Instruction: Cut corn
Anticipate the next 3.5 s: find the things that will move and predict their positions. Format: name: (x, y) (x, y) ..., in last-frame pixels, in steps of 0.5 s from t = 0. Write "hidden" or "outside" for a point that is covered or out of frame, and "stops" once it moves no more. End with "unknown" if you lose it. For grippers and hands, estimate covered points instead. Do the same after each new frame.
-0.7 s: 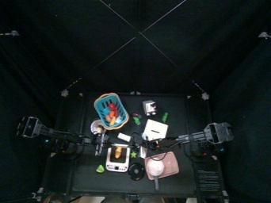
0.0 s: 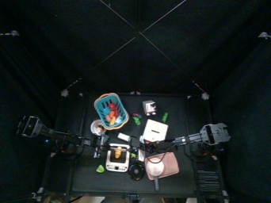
yellow toy corn half: (118, 155) (118, 155) (118, 155) (118, 155) (118, 155) (119, 156) (119, 159) (119, 162)

